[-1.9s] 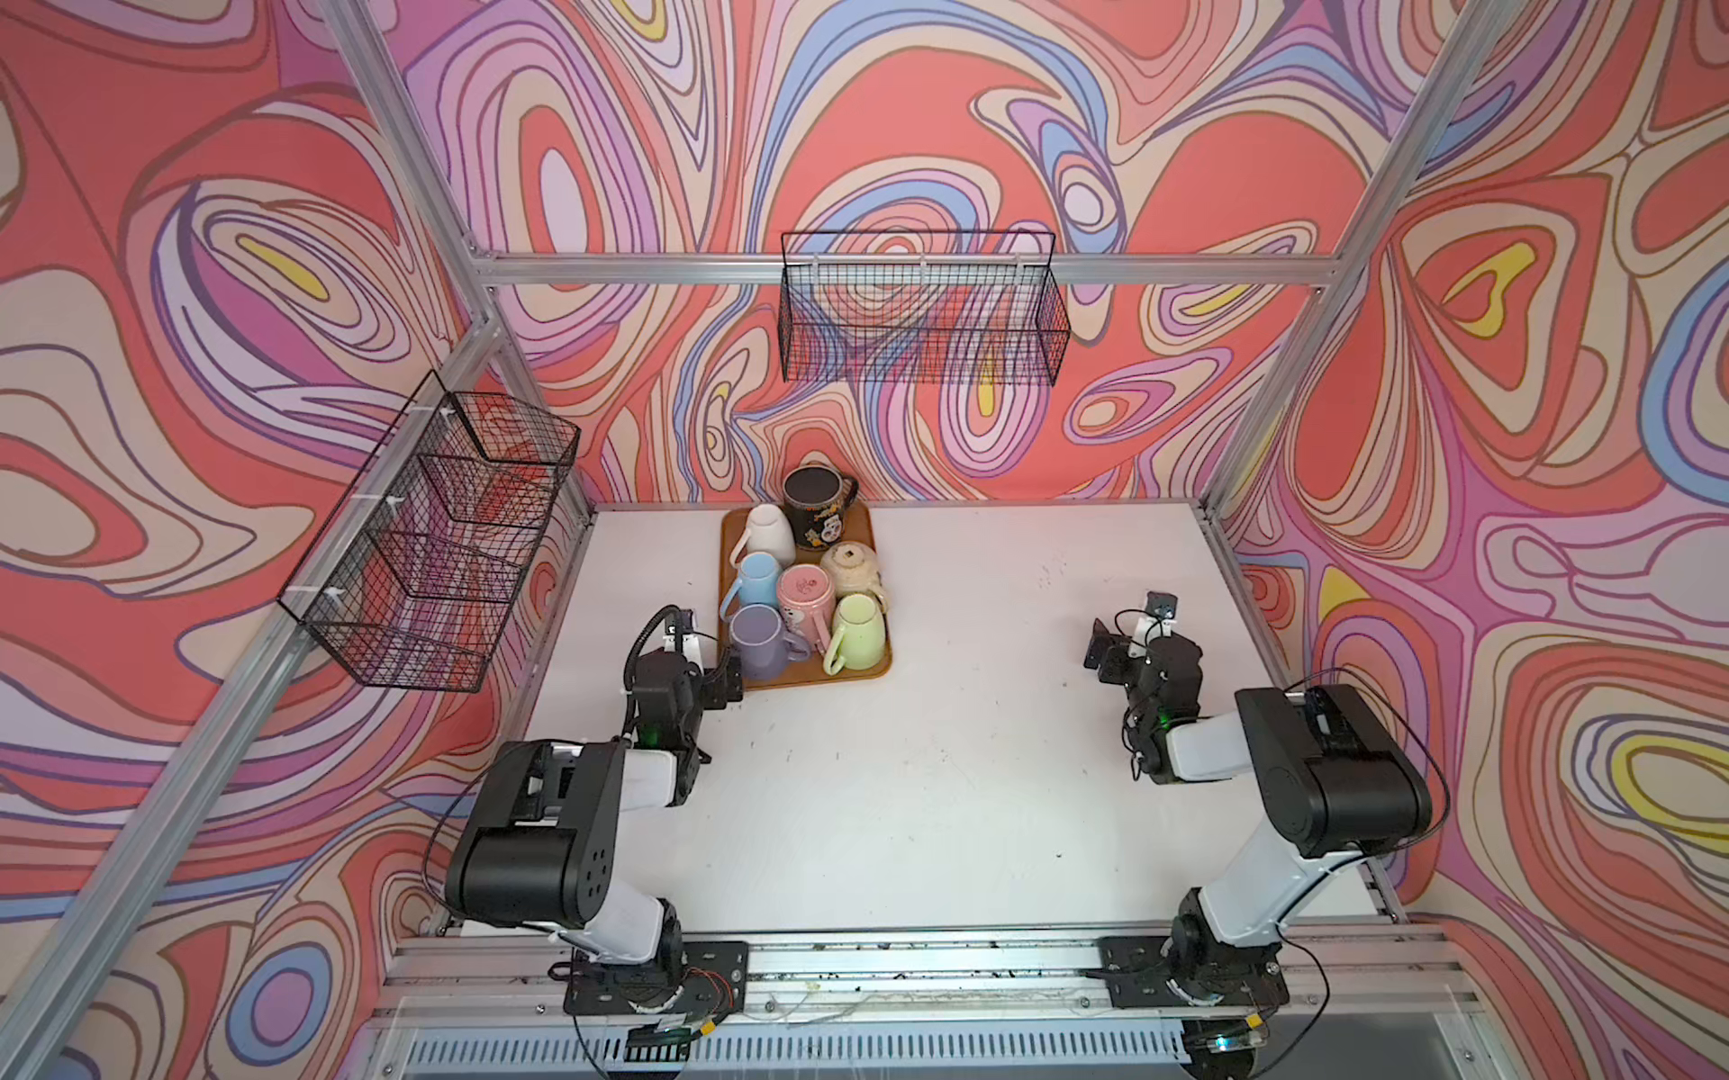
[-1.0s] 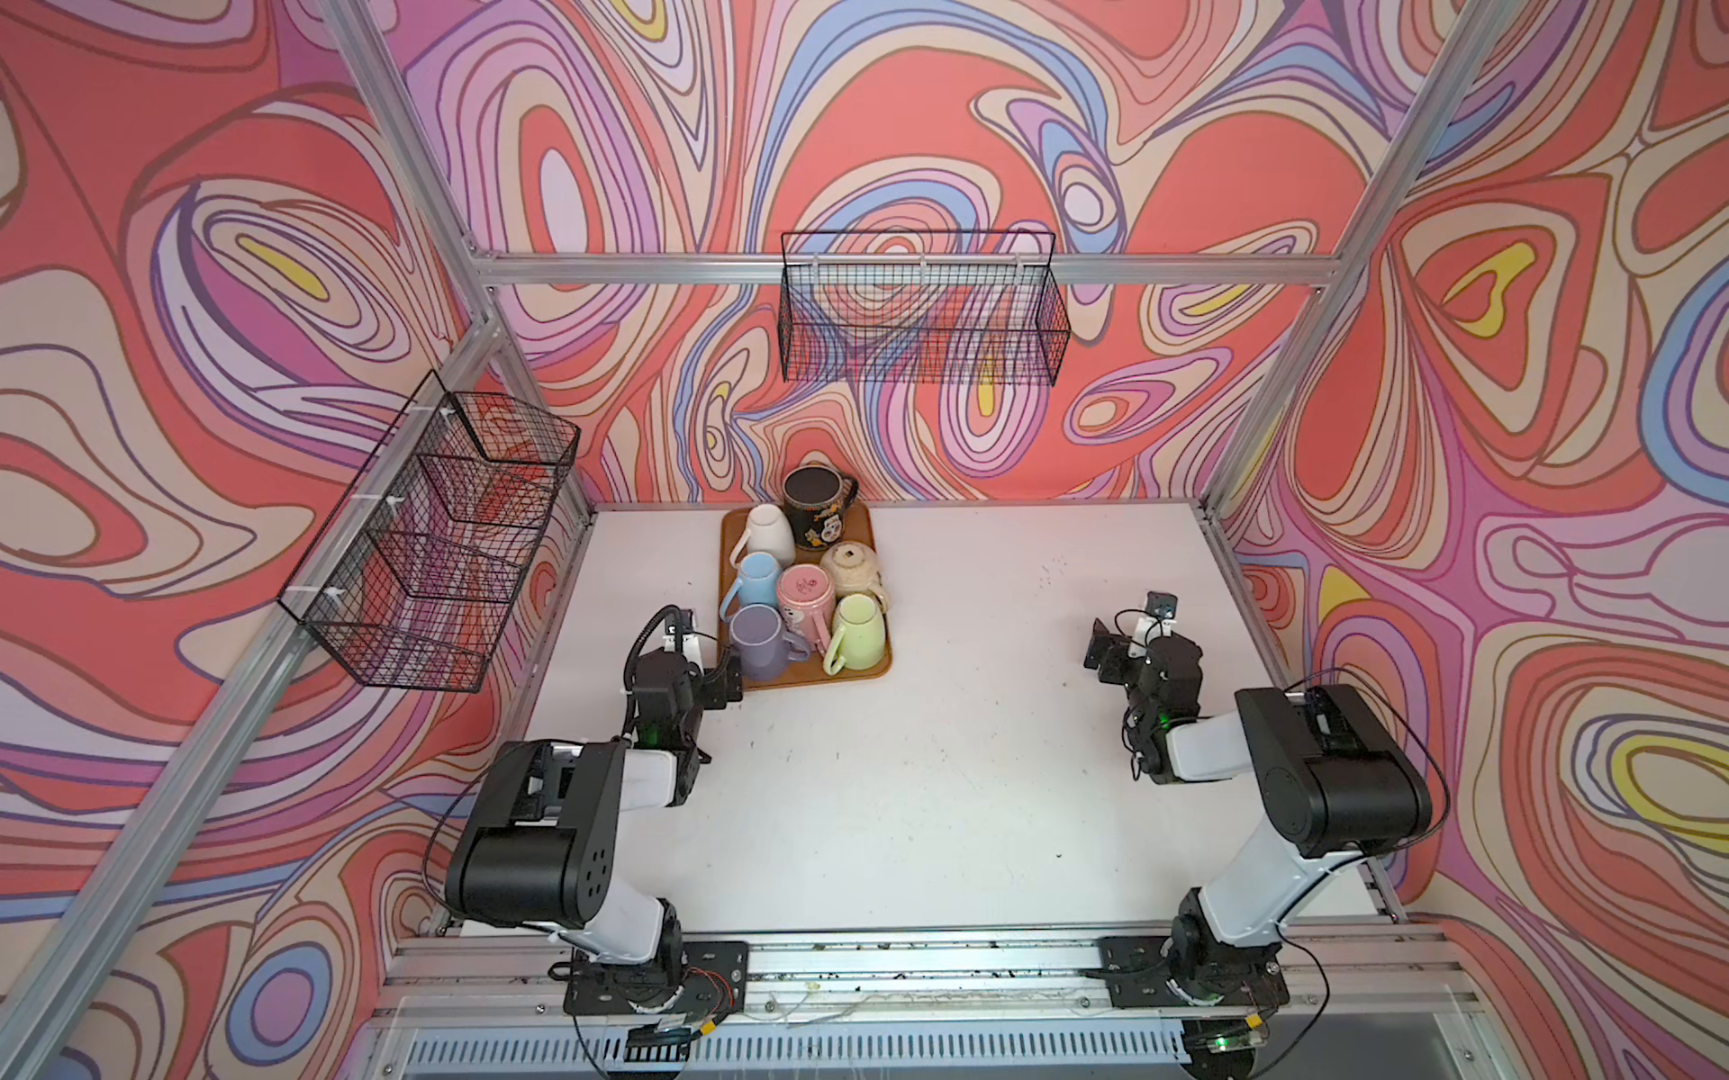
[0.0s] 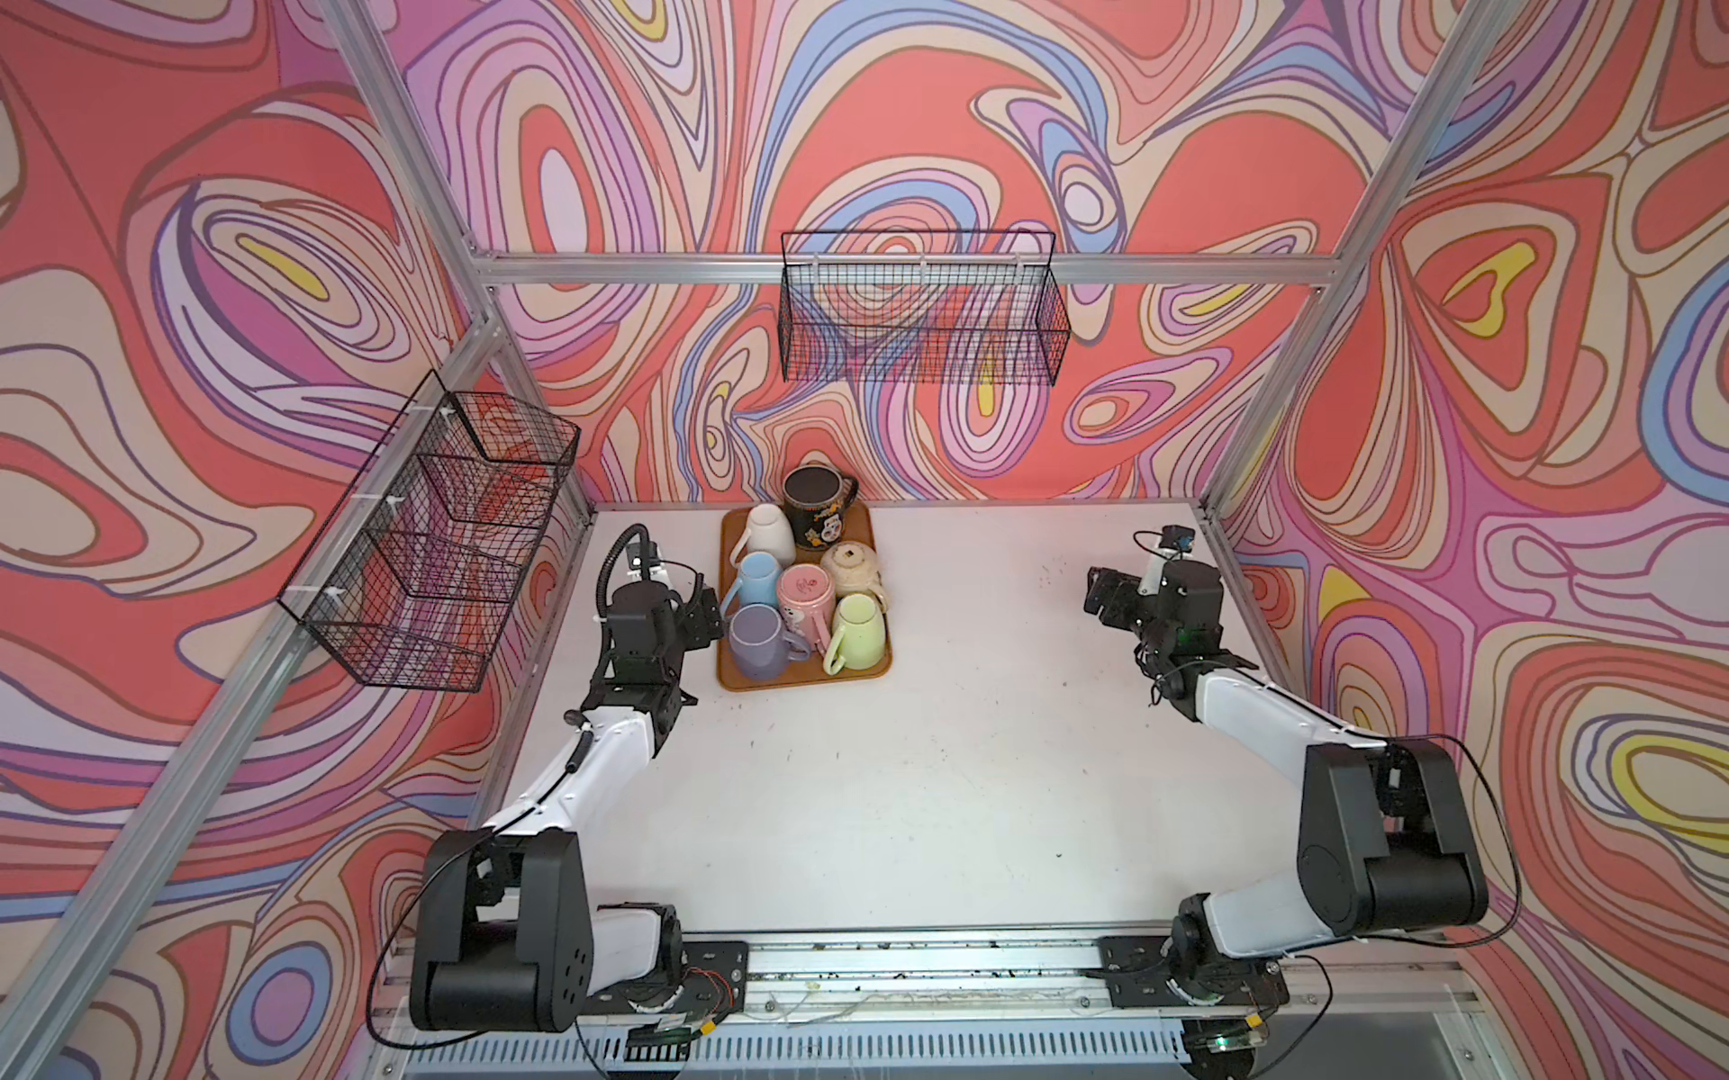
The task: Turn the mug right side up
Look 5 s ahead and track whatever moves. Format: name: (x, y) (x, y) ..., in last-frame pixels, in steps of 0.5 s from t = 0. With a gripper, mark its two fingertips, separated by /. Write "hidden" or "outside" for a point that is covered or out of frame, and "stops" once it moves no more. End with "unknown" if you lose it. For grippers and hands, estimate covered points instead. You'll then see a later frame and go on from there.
light blue mug: (754, 580) (754, 580) (754, 580) (754, 580) (753, 580) (752, 580) (752, 582) (757, 589) (772, 607) (803, 632) (835, 655)
brown tray: (802, 597) (802, 597) (802, 597) (802, 597) (802, 597) (802, 597) (802, 597) (805, 603) (821, 619) (852, 644) (884, 668)
black patterned mug: (816, 502) (816, 502) (816, 502) (816, 502) (816, 502) (816, 502) (814, 503) (813, 508) (827, 524) (862, 546) (904, 569)
white mug: (765, 535) (765, 535) (765, 535) (765, 535) (765, 535) (765, 535) (764, 536) (764, 544) (778, 559) (810, 581) (847, 602)
pink mug: (805, 602) (805, 602) (805, 602) (804, 601) (802, 599) (801, 598) (801, 597) (809, 603) (826, 620) (857, 648) (889, 679)
beige mug: (851, 570) (851, 570) (851, 570) (851, 570) (851, 570) (851, 570) (851, 570) (855, 573) (872, 590) (904, 616) (939, 646)
purple mug: (759, 640) (759, 640) (759, 640) (759, 640) (760, 640) (761, 640) (764, 641) (774, 650) (791, 669) (817, 699) (843, 726)
light green mug: (856, 632) (856, 632) (856, 632) (855, 632) (850, 632) (848, 632) (848, 633) (857, 638) (875, 656) (905, 688) (936, 725)
robot's left gripper: (640, 600)/(704, 589) (665, 635)/(695, 624) (692, 664)/(714, 654) (699, 663)/(721, 654) (711, 666)/(726, 660) (719, 668)/(727, 665) (721, 667)/(724, 666) (728, 679)/(731, 678) (745, 700)/(747, 699) (768, 727)/(771, 726) (796, 751)/(799, 751)
robot's right gripper: (1092, 571)/(1146, 584) (975, 603)/(1001, 614) (905, 635)/(924, 642) (887, 641)/(902, 646) (879, 643)/(888, 646) (882, 644)/(886, 645) (885, 645)/(885, 645) (891, 646)/(891, 646) (910, 664)/(910, 664) (943, 699)/(943, 699) (978, 740)/(978, 740)

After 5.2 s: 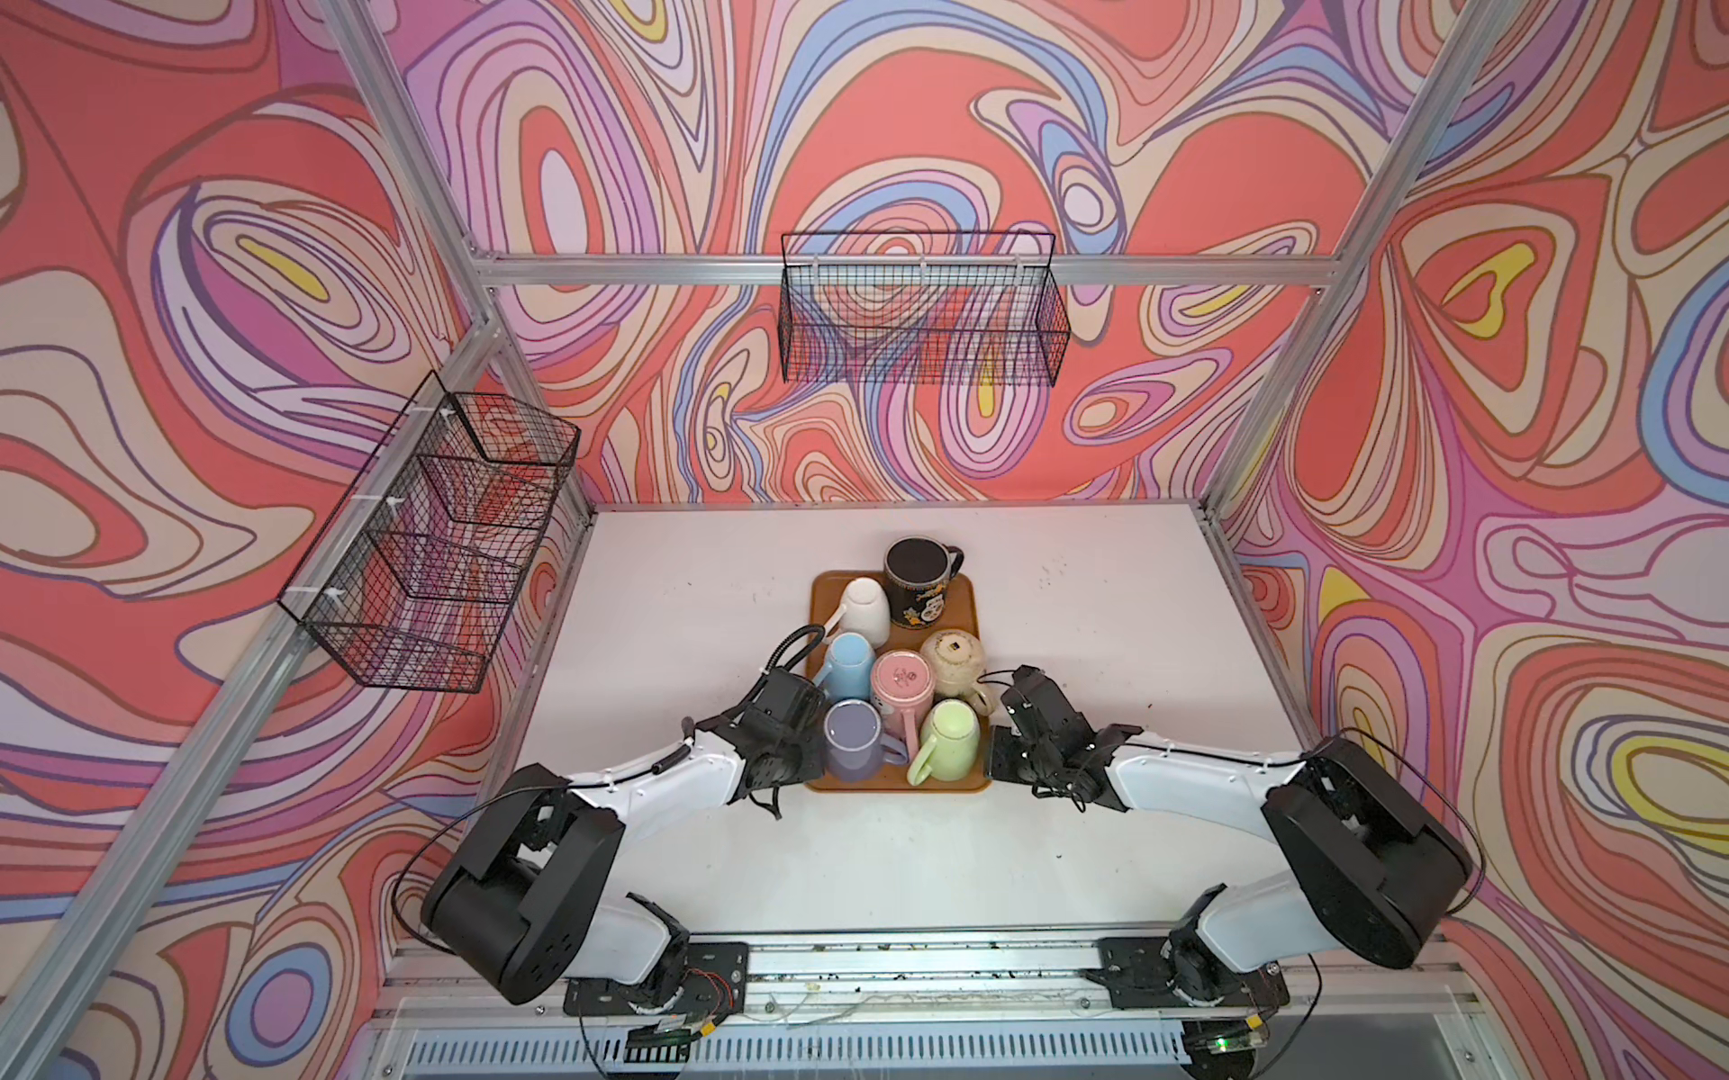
light blue mug: (848, 664) (856, 685) (860, 700) stops
brown tray: (897, 678) (908, 697) (912, 711) stops
black patterned mug: (921, 578) (931, 595) (934, 604) stops
white mug: (862, 610) (869, 629) (872, 641) stops
pink mug: (902, 691) (911, 711) (917, 724) stops
beige mug: (954, 659) (965, 680) (971, 693) stops
purple mug: (854, 737) (863, 759) (868, 775) stops
light green mug: (948, 740) (959, 763) (967, 778) stops
robot's left gripper: (801, 760)/(804, 759) (812, 790)/(815, 790) (814, 799)/(817, 799) (813, 809)/(817, 808) (797, 814)/(814, 812) (787, 784)/(817, 784) (800, 744)/(838, 751) (811, 710)/(845, 726) (819, 713)/(848, 732) stops
robot's right gripper: (986, 754)/(986, 754) (1005, 792)/(1005, 792) (1008, 794)/(1008, 794) (1009, 798)/(1011, 798) (1007, 771)/(1017, 772) (1018, 753)/(1030, 753) (1009, 732)/(1034, 727) (980, 714)/(1007, 703) (964, 694)/(992, 680) (953, 678)/(980, 664) (956, 669)/(982, 658)

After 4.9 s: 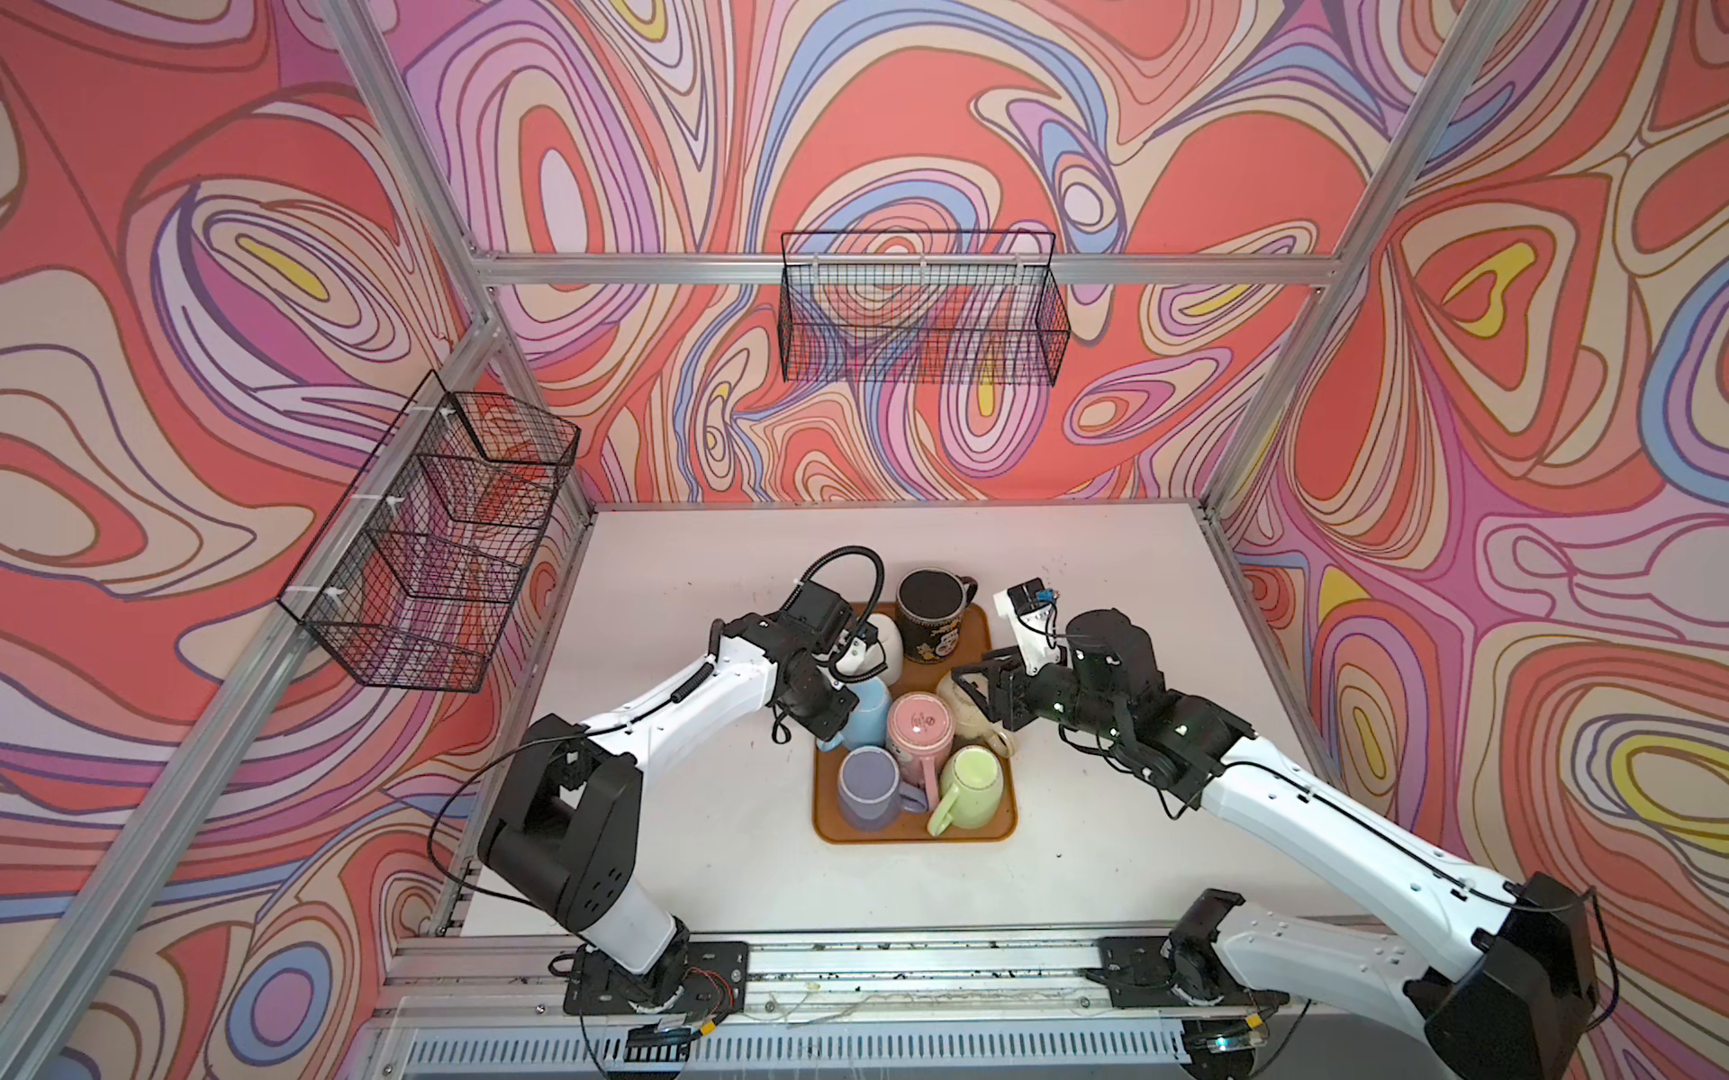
light blue mug: (862, 707) (862, 707) (859, 707) (851, 697) (854, 670) (870, 636) (899, 576) (899, 553) (876, 598) (844, 658) (843, 662)
robot's left gripper: (826, 711)/(844, 725) (830, 720)/(843, 730) (834, 720)/(841, 725) (828, 719)/(836, 724) (829, 695)/(837, 700) (848, 673)/(856, 678) (896, 615)/(902, 618) (925, 581)/(928, 583) (903, 634)/(906, 636) (866, 699)/(869, 700) (871, 682)/(874, 682)
robot's right gripper: (953, 672)/(979, 659) (960, 670)/(986, 660) (960, 669)/(986, 659) (960, 670)/(985, 660) (959, 672)/(984, 663) (962, 698)/(976, 690) (963, 684)/(969, 672) (960, 635)/(957, 622) (963, 642)/(966, 628) (961, 658)/(965, 644) (957, 668)/(960, 653)

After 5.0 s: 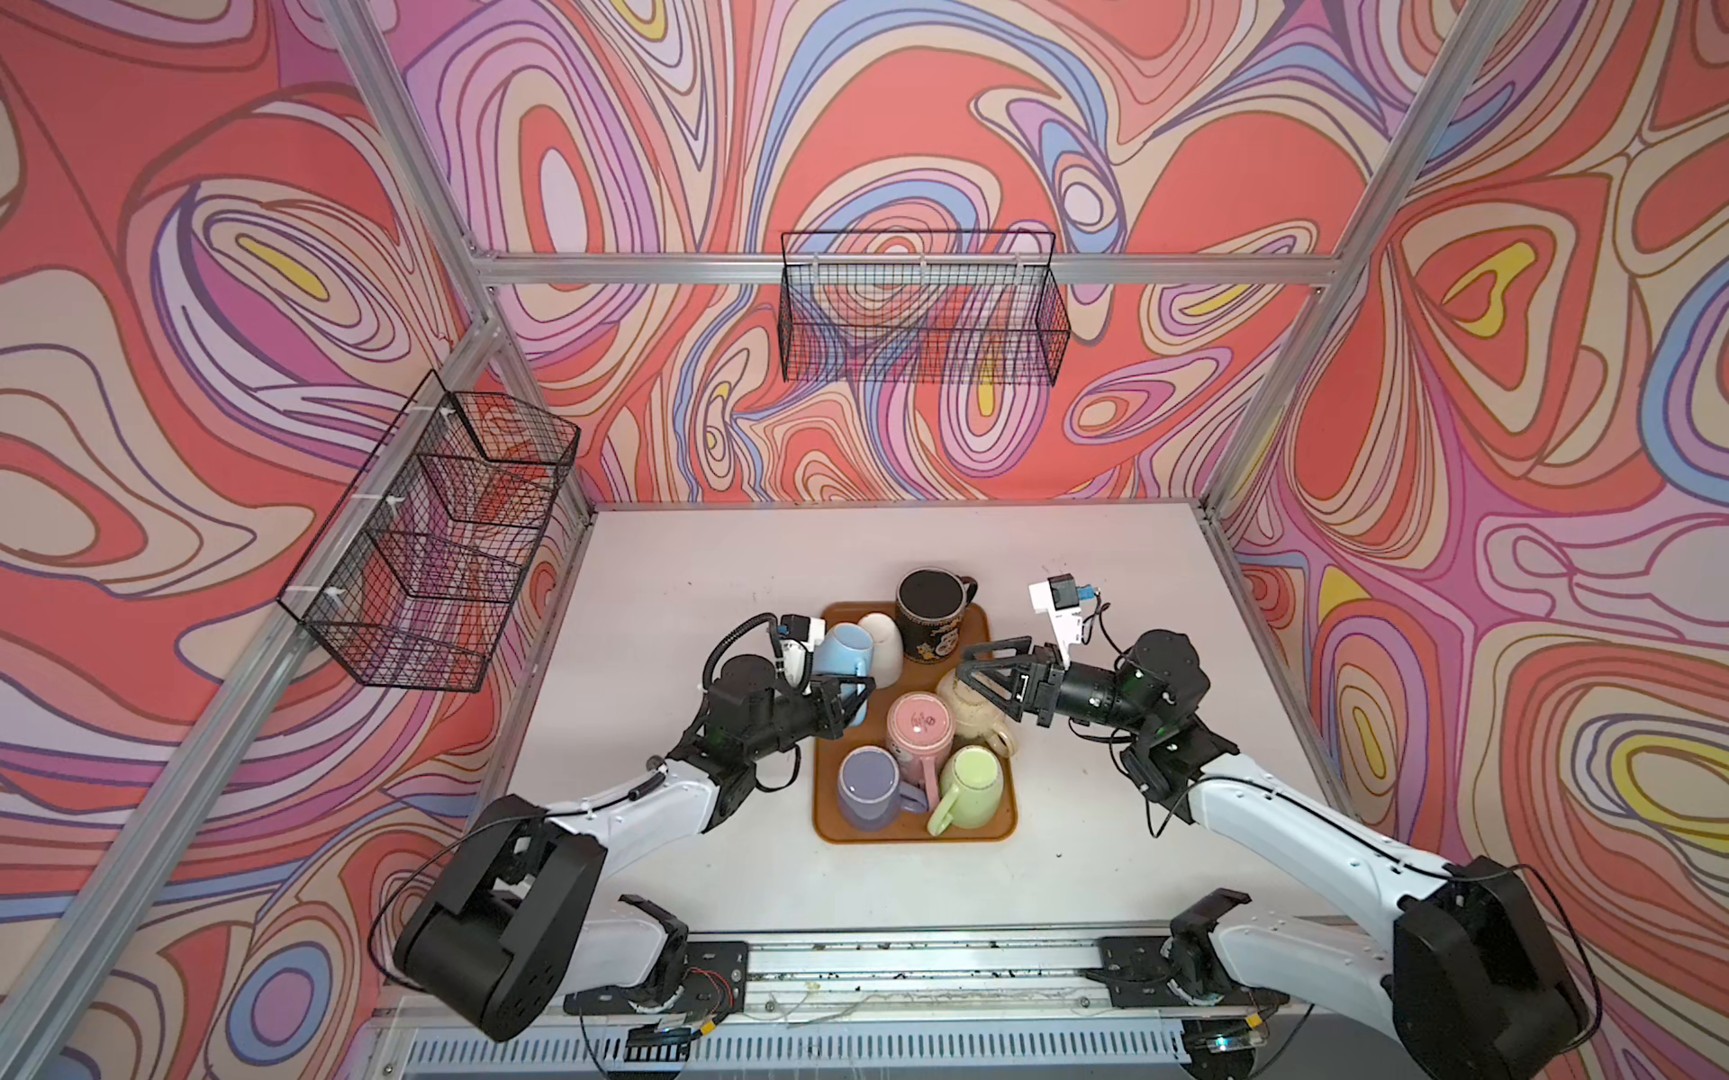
robot's left gripper: (870, 683)/(873, 683) (878, 694)/(881, 694) (876, 701)/(879, 701) (868, 723)/(878, 724) (857, 717)/(873, 719) (855, 700)/(883, 704) (835, 705)/(870, 711) (829, 701)/(870, 707) (814, 708)/(849, 715) stops

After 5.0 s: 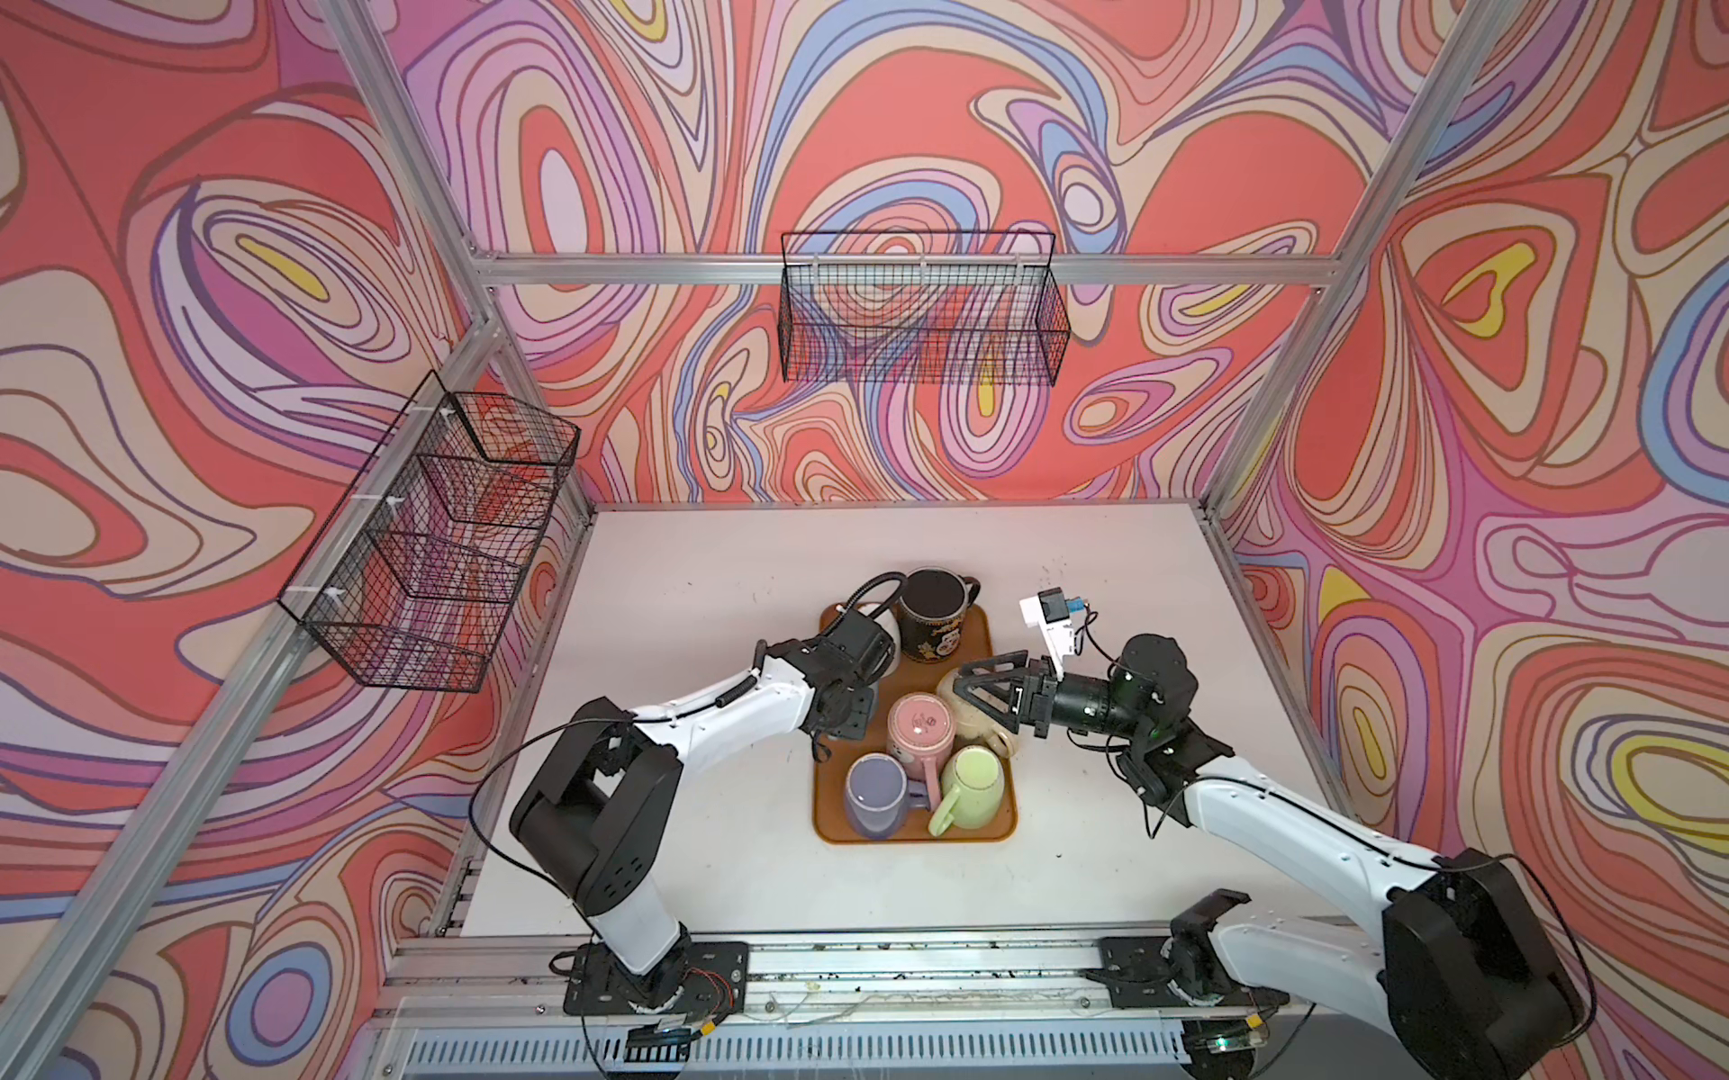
light blue mug: hidden hidden hidden hidden (862, 670) (868, 642) (898, 595) (923, 551) stops
robot's left gripper: (822, 709)/(848, 716) (819, 708)/(839, 713) (823, 706)/(836, 710) (826, 706)/(835, 709) (835, 700)/(844, 703) (840, 669)/(849, 671) (879, 630)/(887, 631) (915, 594)/(920, 595) stops
robot's right gripper: (955, 684)/(960, 669) (955, 684)/(960, 670) (959, 684)/(964, 669) (963, 683)/(968, 667) (962, 683)/(968, 667) (957, 690)/(960, 678) (949, 676)/(945, 666) (939, 636)/(932, 627) (932, 609)/(925, 605) stops

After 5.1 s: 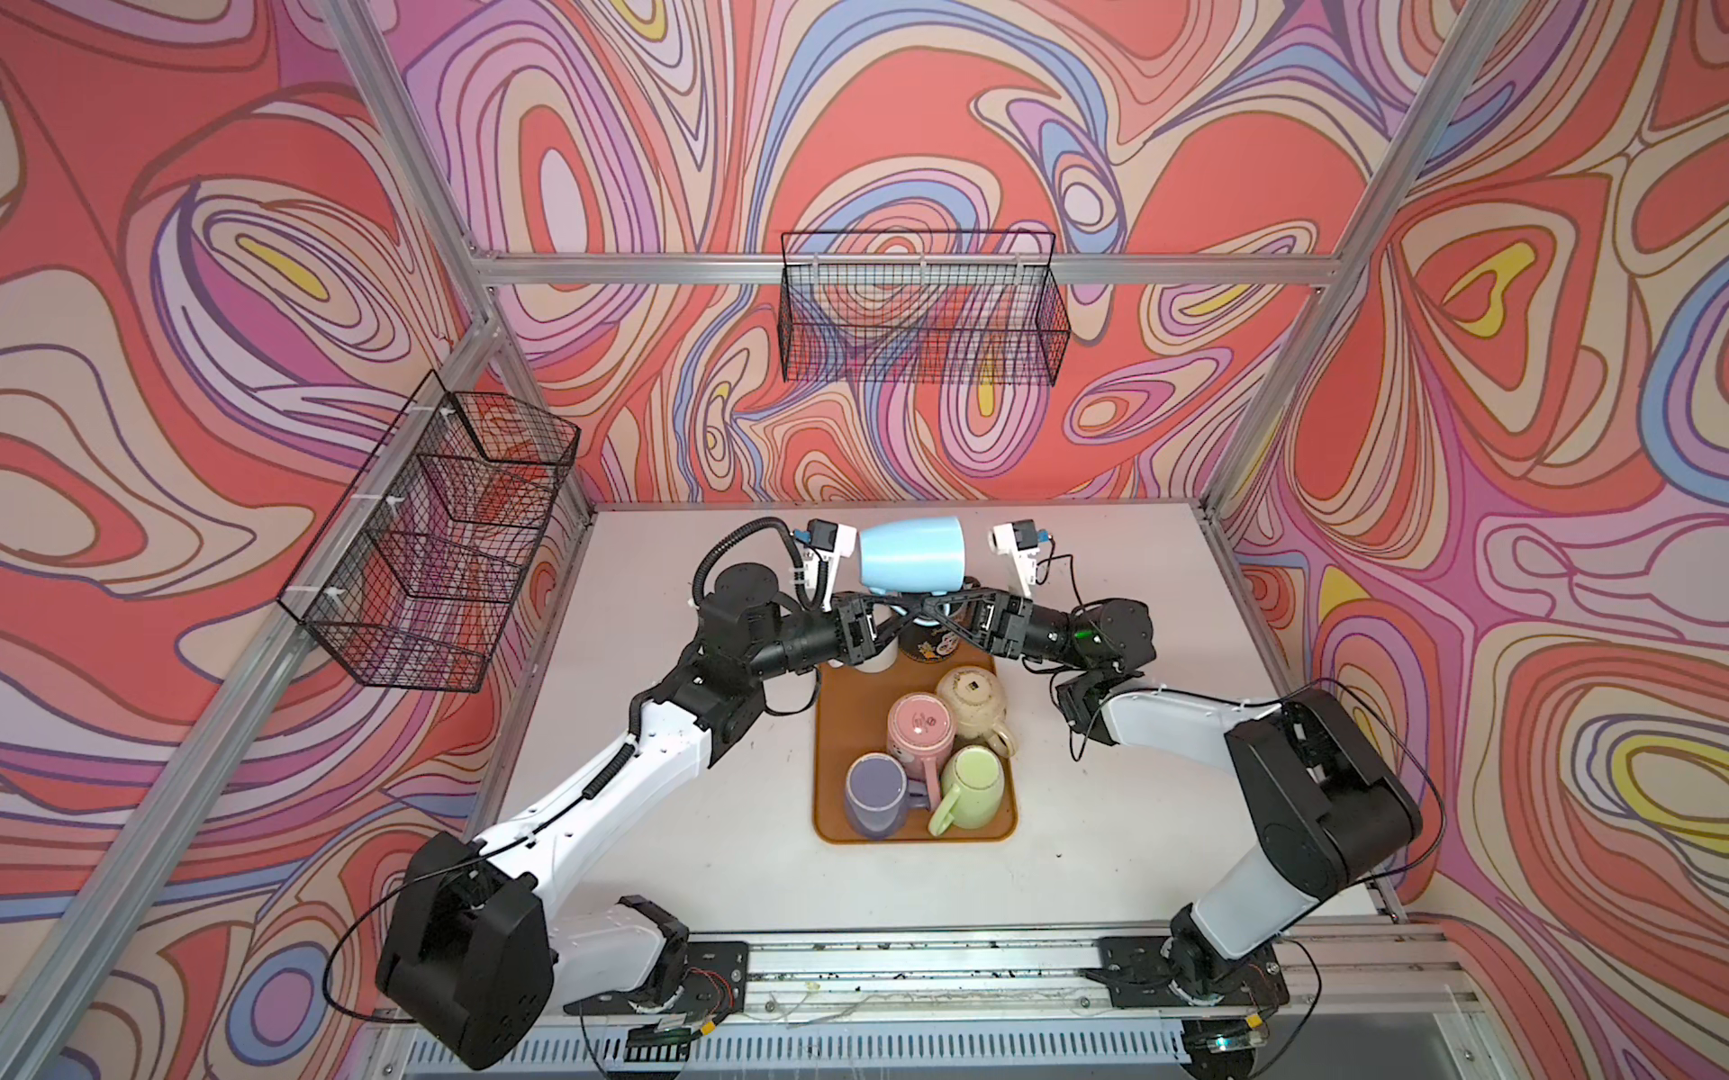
light blue mug: (913, 559) (913, 562) (918, 562) (942, 548) (996, 531) (1034, 524) (1064, 543) (1080, 559) stops
robot's left gripper: (913, 607)/(922, 608) (904, 611)/(911, 612) (902, 609)/(915, 612) (874, 612)/(907, 619) (815, 637)/(872, 648) (763, 660)/(830, 674) (762, 680)/(829, 696) (765, 682)/(831, 698) (765, 683)/(831, 698) (765, 688)/(830, 702) (749, 676)/(820, 690)
robot's right gripper: (925, 602)/(923, 601) (924, 604)/(922, 604) (925, 607)/(924, 607) (951, 586)/(950, 586) (1002, 567)/(1004, 569) (1032, 553)/(1035, 555) (1068, 559)/(1072, 560) (1085, 571)/(1090, 571) (1093, 571)/(1097, 571) (1083, 583)/(1107, 584) (1100, 563)/(1136, 569)

